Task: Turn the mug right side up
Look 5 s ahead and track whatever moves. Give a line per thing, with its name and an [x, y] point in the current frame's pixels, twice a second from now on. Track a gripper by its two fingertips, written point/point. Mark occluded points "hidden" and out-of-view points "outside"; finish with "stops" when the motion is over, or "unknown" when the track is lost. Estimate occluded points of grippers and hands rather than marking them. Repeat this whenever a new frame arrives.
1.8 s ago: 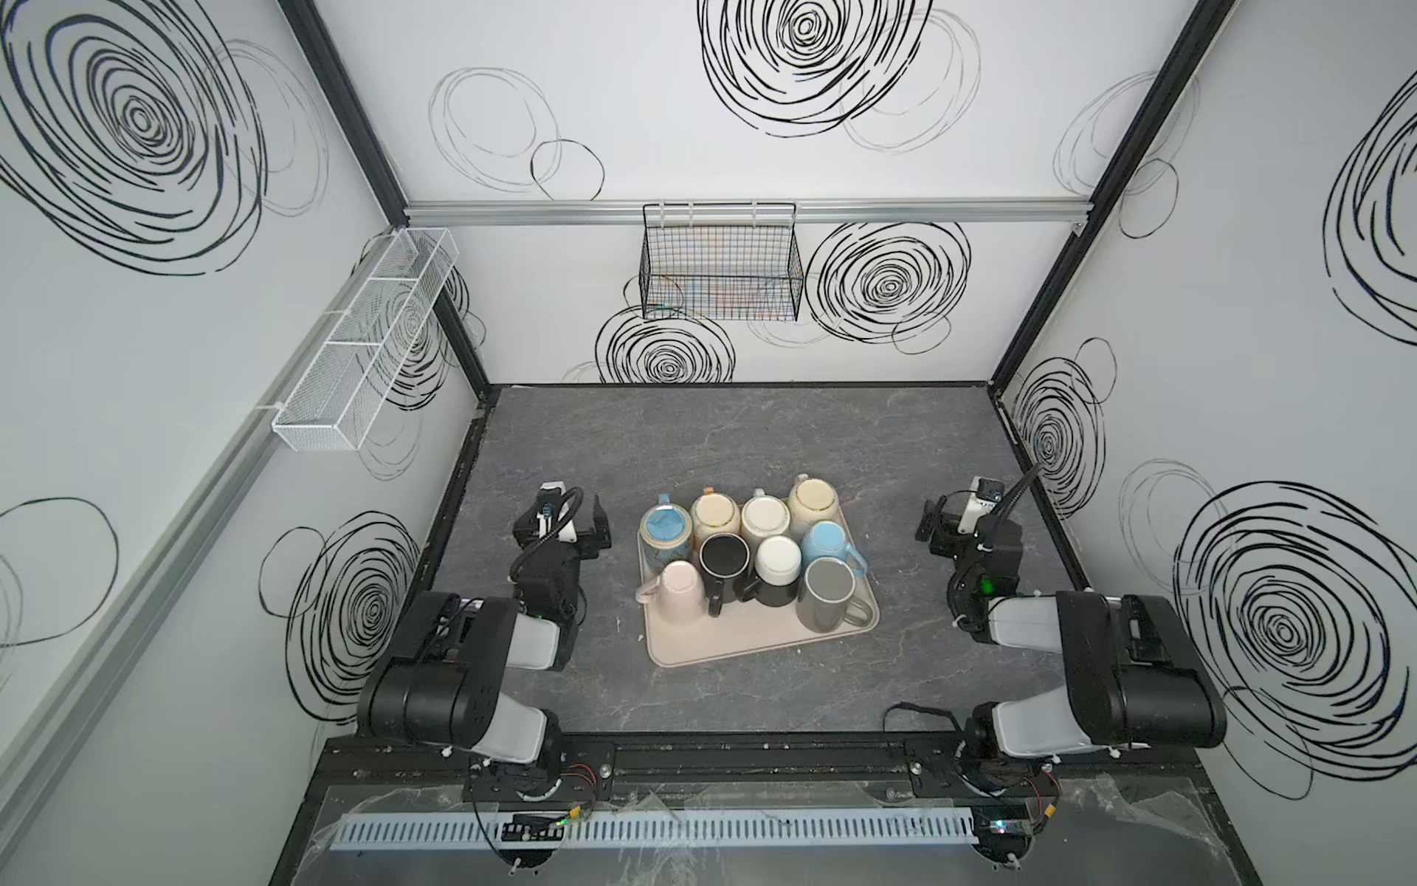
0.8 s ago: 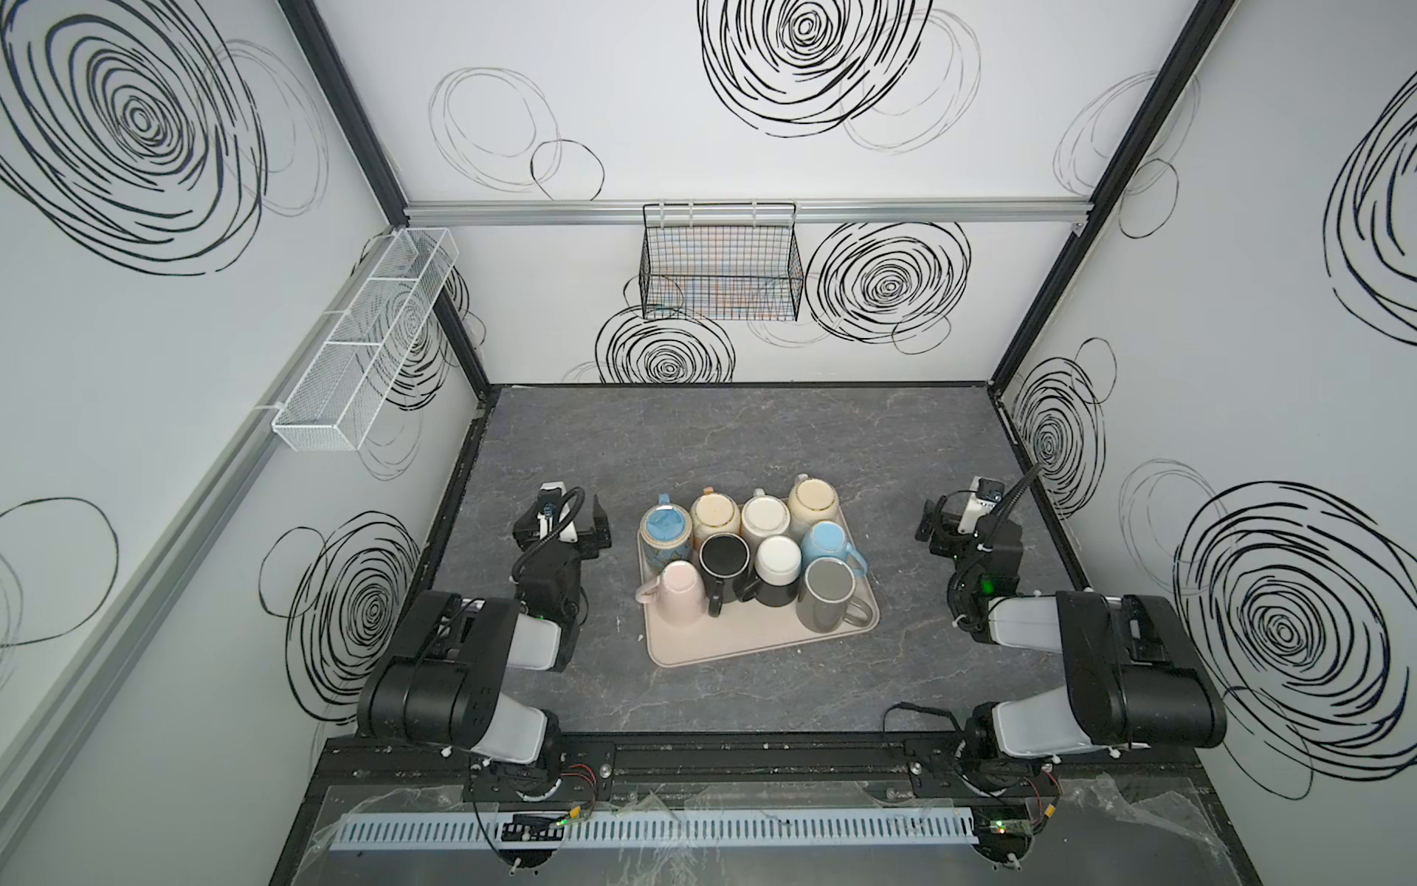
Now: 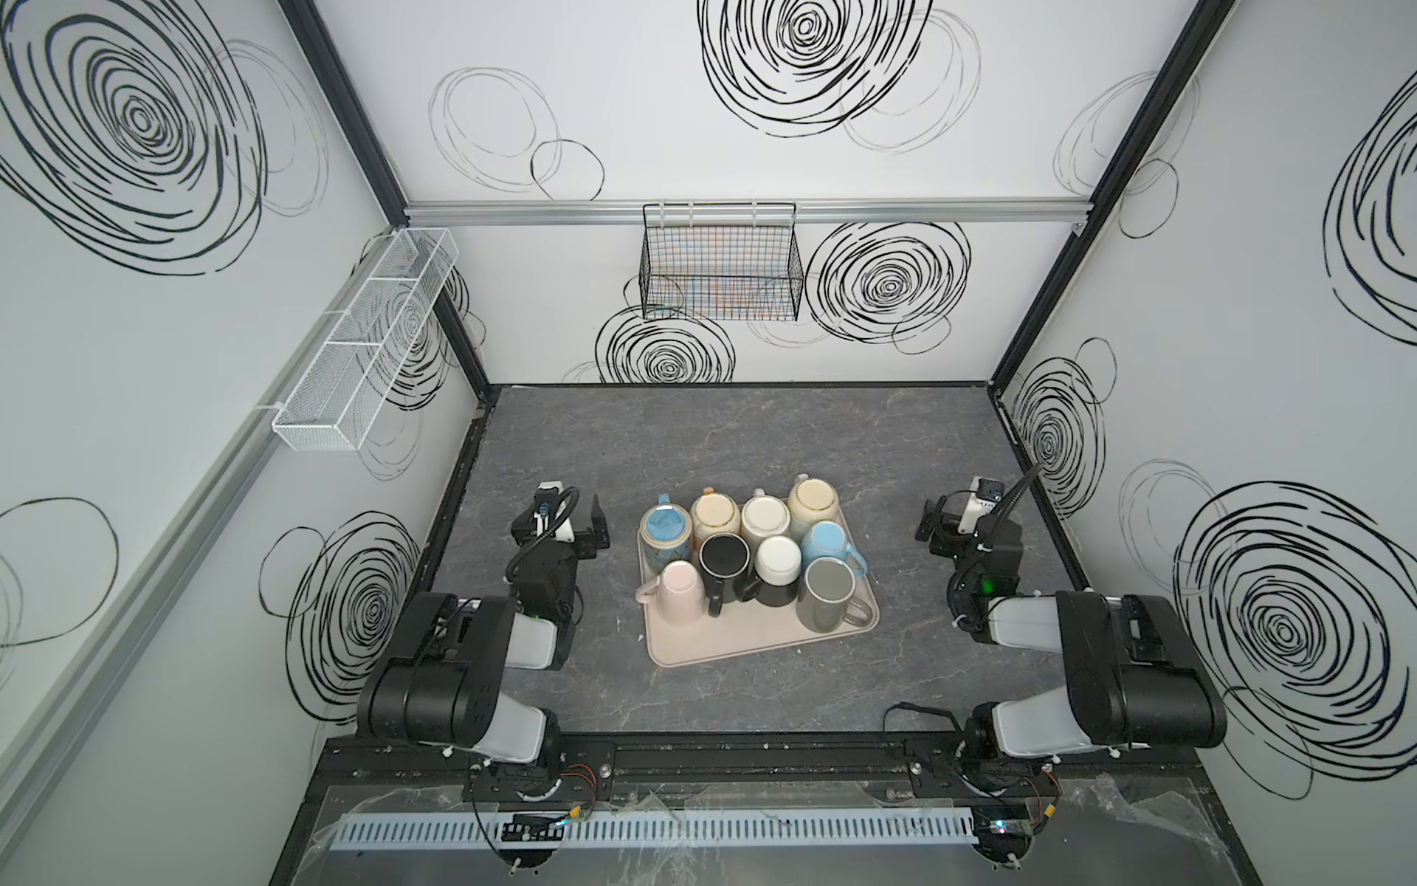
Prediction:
beige tray: [753, 583] [753, 583] [753, 583] [750, 579] [744, 571] [788, 533] [833, 492] [846, 478] stops
grey mug: [828, 596] [828, 596] [828, 596] [825, 590] [817, 578] [858, 541] [894, 502] [903, 490] [901, 490] [900, 488] [898, 478]
black mug: [724, 569] [724, 569] [724, 569] [722, 566] [717, 558] [765, 518] [811, 475] [824, 461] stops
pink mug: [677, 591] [677, 591] [677, 591] [676, 589] [673, 585] [720, 538] [767, 486] [779, 470] stops
blue-bottomed patterned mug: [666, 534] [666, 534] [666, 534] [664, 532] [658, 527] [708, 487] [760, 442] [775, 427] stops
cream and orange mug: [715, 521] [715, 521] [715, 521] [712, 518] [706, 512] [754, 477] [803, 438] [817, 425] stops
white mug: [766, 523] [766, 523] [766, 523] [763, 519] [755, 512] [801, 478] [848, 440] [861, 427] stops
beige mug: [813, 505] [813, 505] [813, 505] [809, 501] [801, 492] [846, 463] [892, 431] [906, 421] stops
light blue mug: [828, 549] [828, 549] [828, 549] [825, 544] [817, 534] [859, 502] [904, 469] [917, 459] stops
black and white mug: [777, 571] [777, 571] [777, 571] [774, 567] [768, 556] [813, 520] [856, 478] [868, 465] stops
robot's left gripper: [540, 503]/[595, 499] [525, 485]/[583, 473] [570, 584]/[609, 558] [617, 629]/[638, 610] [649, 631]/[658, 620] [694, 581]/[701, 575] [751, 513]/[758, 508] [755, 504]/[771, 497] [745, 514]/[765, 508] [734, 531]/[758, 527] [726, 532]/[749, 529]
robot's right gripper: [929, 503]/[982, 513] [934, 471]/[981, 481] [883, 583]/[909, 597] [857, 603]/[875, 614] [859, 589]/[866, 593] [894, 558]/[900, 562] [939, 519]/[944, 523] [925, 527]/[944, 543] [919, 515]/[945, 525] [907, 508]/[932, 511] [912, 518]/[918, 518]

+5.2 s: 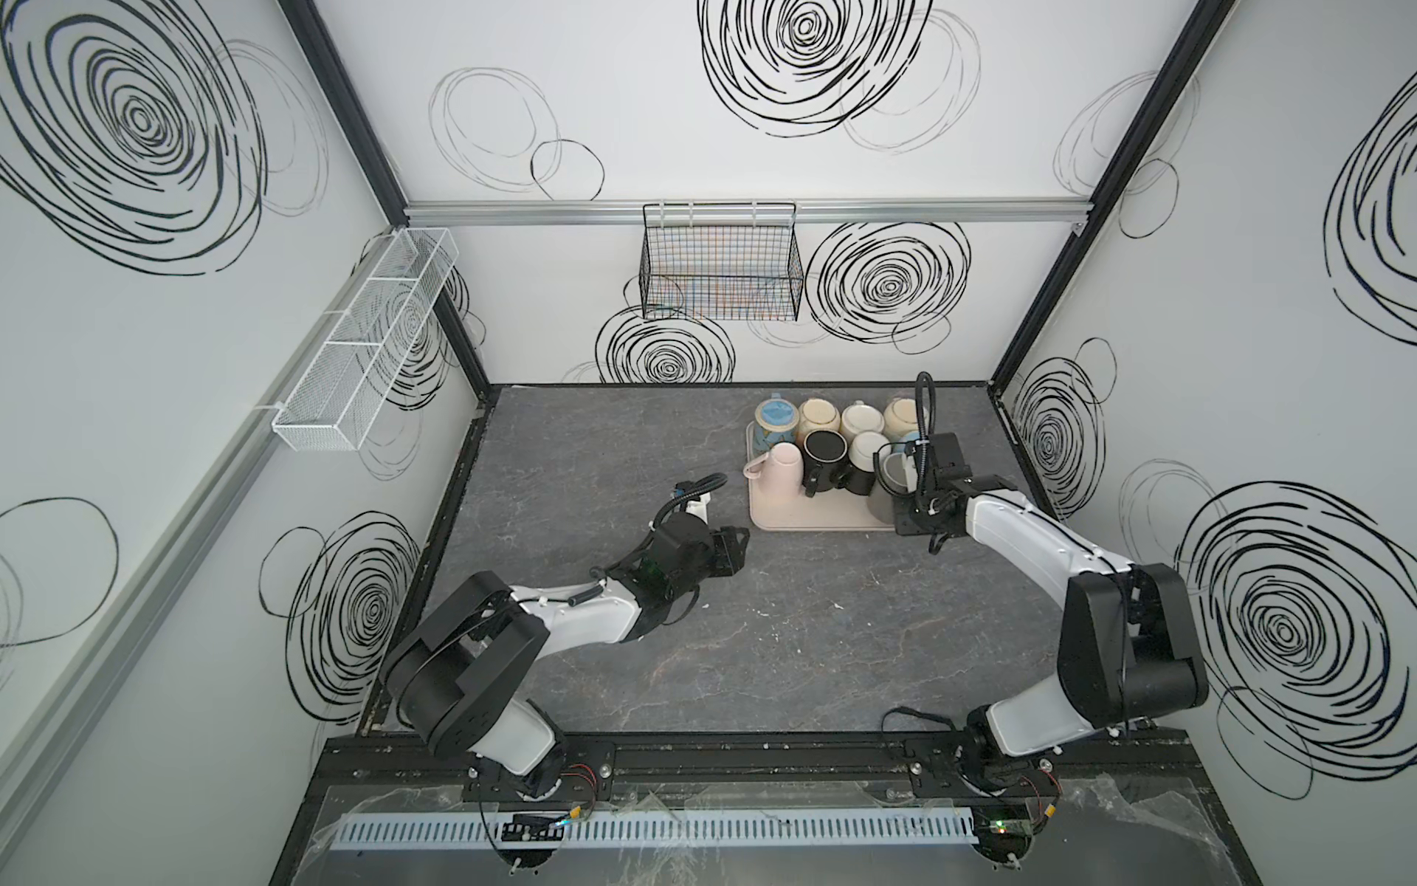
grey mug: [897, 472] [866, 459] [775, 427] [714, 418] [706, 418] [692, 418] [661, 415] [656, 416] [667, 417] stops
robot's left gripper: [724, 534]/[748, 532] [732, 522]/[754, 519] [716, 476]/[734, 474] [700, 456]/[708, 453] [705, 449]/[706, 448] [696, 461]/[698, 459] [667, 448]/[671, 446] [660, 438]/[665, 438] [667, 432]/[672, 431] [662, 417]/[681, 415] [648, 418]/[671, 415]
robot's right gripper: [907, 516]/[914, 516] [874, 492]/[880, 492] [781, 458]/[784, 458] [725, 459]/[726, 459] [712, 459]/[712, 459] [731, 449]/[739, 451] [786, 447]/[803, 452] [807, 460]/[827, 466] [818, 465]/[837, 472] [822, 471]/[842, 477] [832, 471]/[858, 476]

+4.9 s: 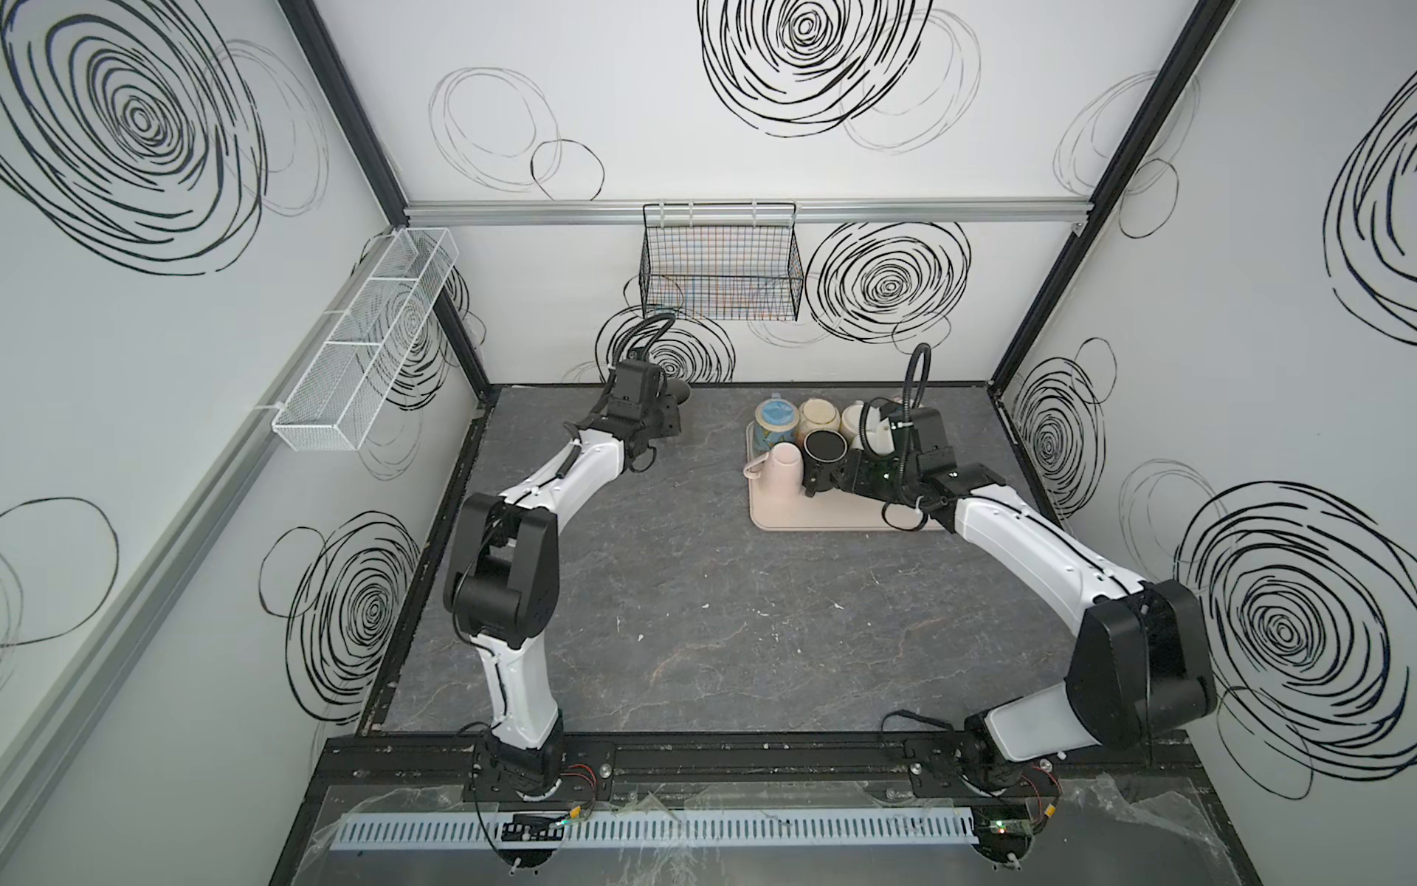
black mug: [824, 461] [824, 461] [824, 461] [824, 461] [824, 461] [824, 461] [825, 461] [828, 460] [824, 456] [788, 436] [749, 424]
robot's left gripper: [651, 411]/[673, 409] [662, 494]/[686, 493] [666, 524]/[691, 524] [672, 534]/[698, 535] [674, 534]/[700, 535] [673, 534]/[700, 535] [672, 533]/[698, 534] [671, 533]/[697, 534] [669, 529]/[696, 529] [657, 496]/[686, 497] [667, 486]/[684, 484]
robot's right gripper: [834, 470]/[858, 476] [810, 471]/[836, 474] [811, 479]/[838, 482] [831, 474]/[855, 476] [824, 456]/[848, 458] [811, 472]/[832, 473] [821, 477]/[828, 477] [833, 486]/[840, 486] [828, 483]/[835, 482] [802, 461]/[806, 460] [768, 456]/[770, 454]

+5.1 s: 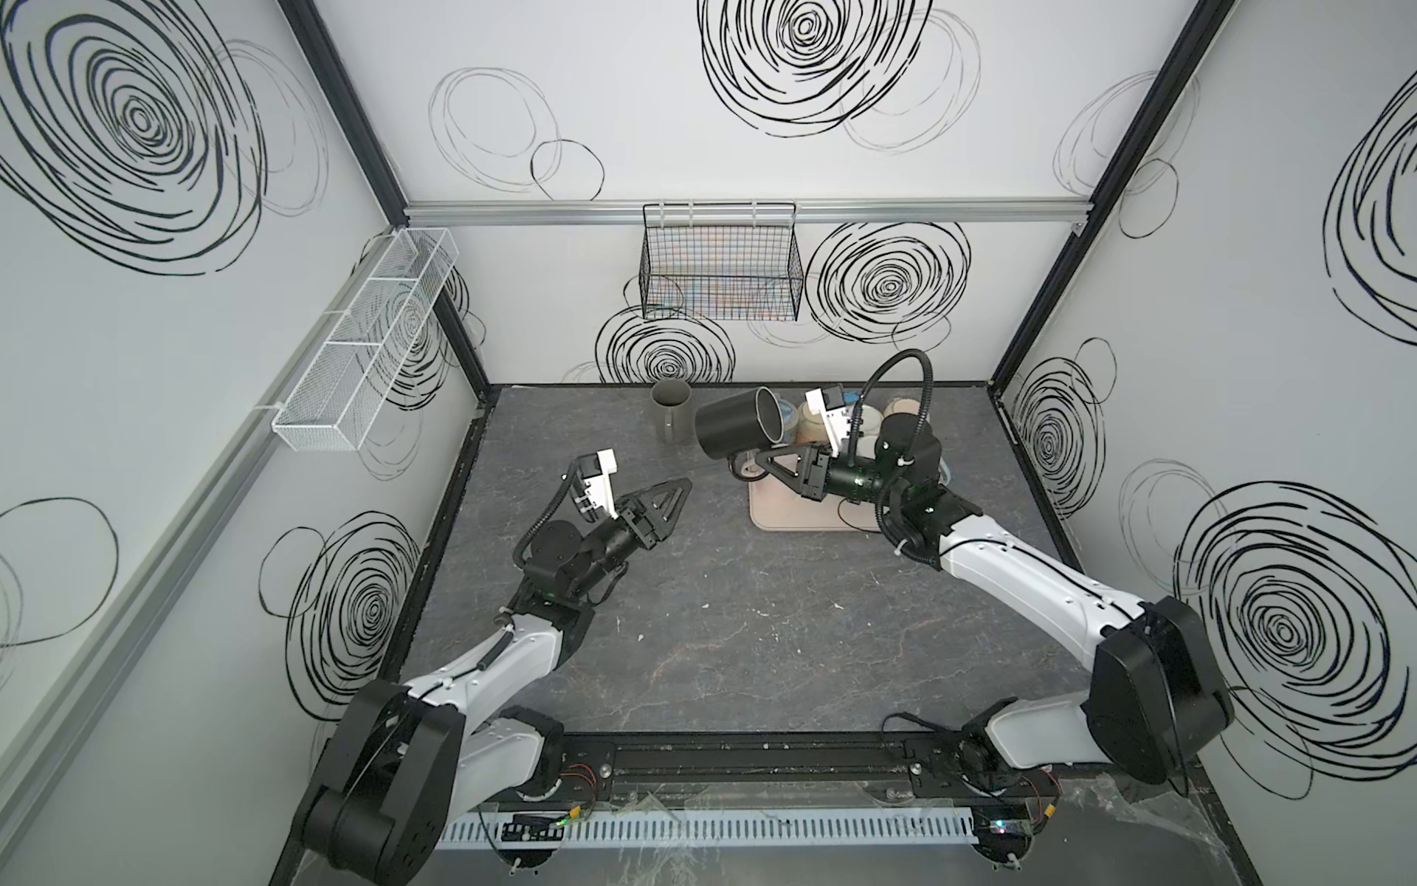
black mug: [737, 425] [708, 434] [702, 430] [699, 428] [683, 434] [622, 460] [596, 461] [607, 430] [624, 414] [634, 414] [635, 414]
robot's left gripper: [675, 483]/[688, 481] [686, 478]/[693, 474] [701, 464]/[704, 461] [715, 462]/[716, 461] [686, 464]/[688, 462] [614, 498]/[619, 495] [593, 490]/[601, 488] [601, 445]/[608, 444] [622, 425]/[629, 424] [631, 432]/[637, 432] [632, 424]/[650, 423]
robot's right gripper: [757, 459]/[759, 457] [730, 467]/[731, 466] [724, 464]/[725, 463] [724, 462]/[725, 461] [728, 466]/[736, 464] [765, 462]/[783, 463] [778, 455]/[800, 457] [807, 451]/[829, 455] [819, 447]/[842, 451] [826, 454]/[851, 458] [829, 462]/[854, 466]

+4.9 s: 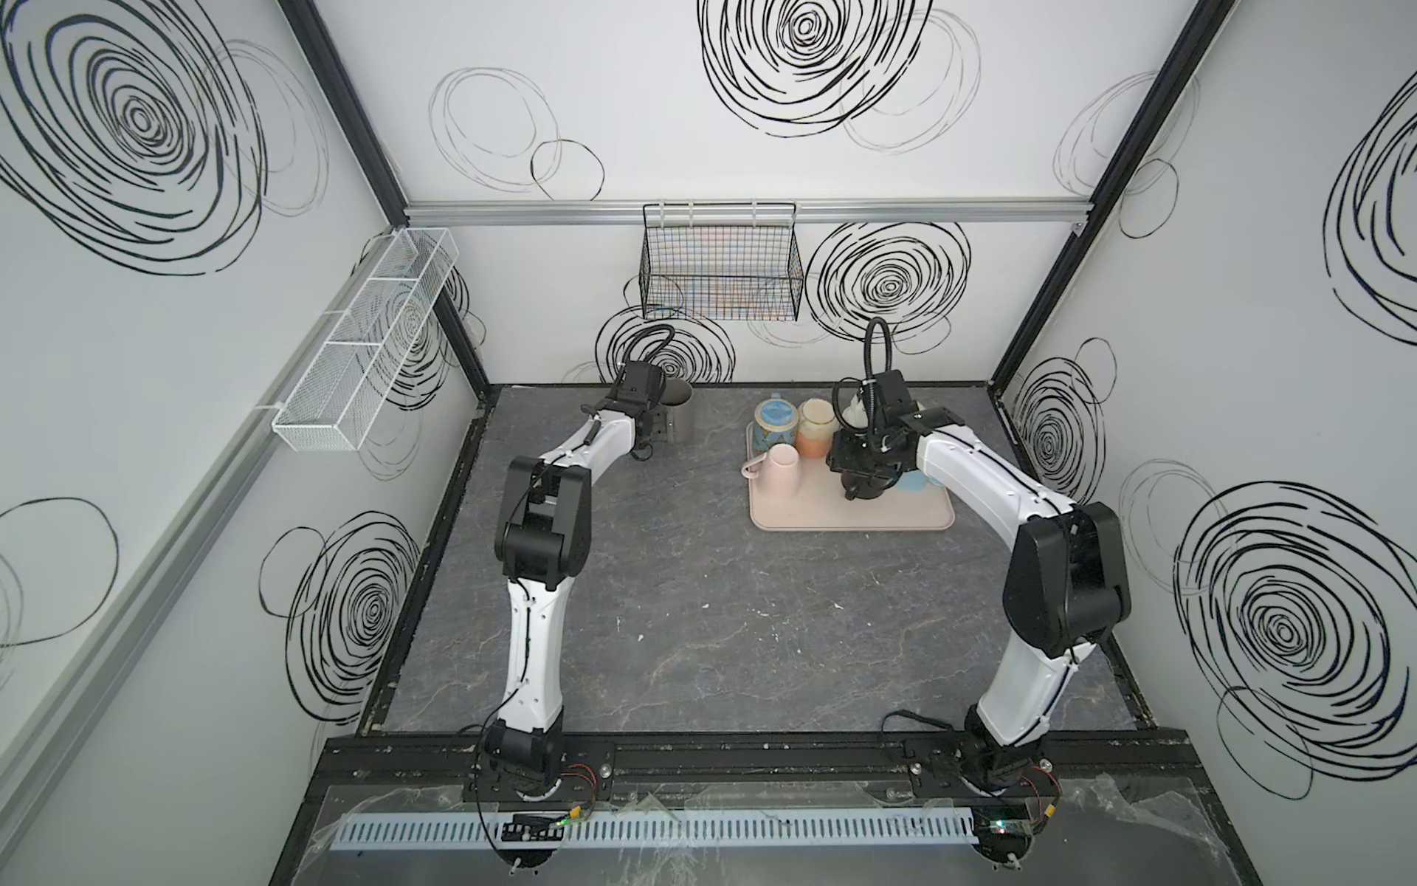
robot's left gripper: [633, 425]/[650, 424] [612, 411]/[634, 409] [606, 478]/[629, 476] [613, 512]/[636, 509] [641, 517]/[664, 515] [655, 518]/[678, 517] [670, 523]/[693, 523] [672, 533]/[695, 533] [673, 534]/[697, 534] [693, 534]/[717, 535] [718, 530]/[743, 531]
robot's right gripper: [829, 461]/[854, 465] [783, 440]/[806, 438] [727, 452]/[751, 445] [724, 451]/[746, 443] [746, 486]/[766, 476] [782, 508]/[802, 498] [806, 498]/[823, 490] [777, 475]/[790, 467] [800, 502]/[812, 493] [836, 511]/[850, 504] [829, 501]/[857, 496]

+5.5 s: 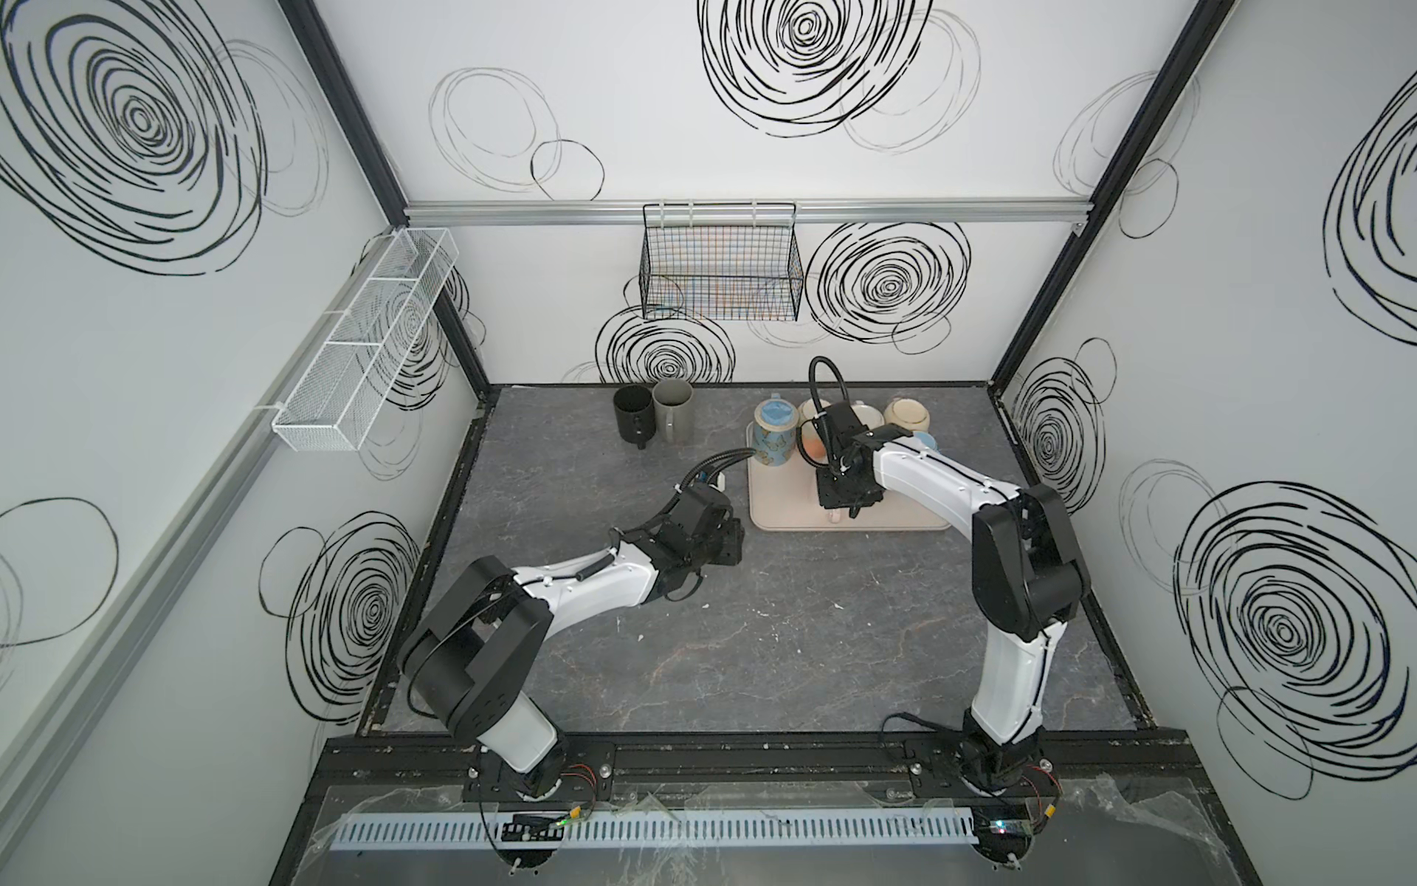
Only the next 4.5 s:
pink mug: [801, 483] [801, 483] [800, 485] [799, 478] [792, 456] [766, 432] [728, 427] [720, 423] [713, 423] [691, 419]
robot's left gripper: [719, 530]/[743, 531] [719, 531]/[744, 532] [702, 525]/[732, 524] [693, 525]/[716, 519] [696, 507]/[713, 499] [706, 493]/[720, 487] [708, 477]/[719, 474] [713, 458]/[718, 458] [718, 459]/[719, 458] [693, 452]/[694, 452]
robot's right gripper: [831, 499]/[850, 497] [840, 499]/[847, 498] [824, 504]/[830, 503] [810, 500]/[815, 501] [801, 473]/[805, 475] [774, 459]/[776, 459] [741, 457]/[742, 457] [731, 454]/[732, 454] [726, 452]/[727, 452] [732, 445]/[737, 444]

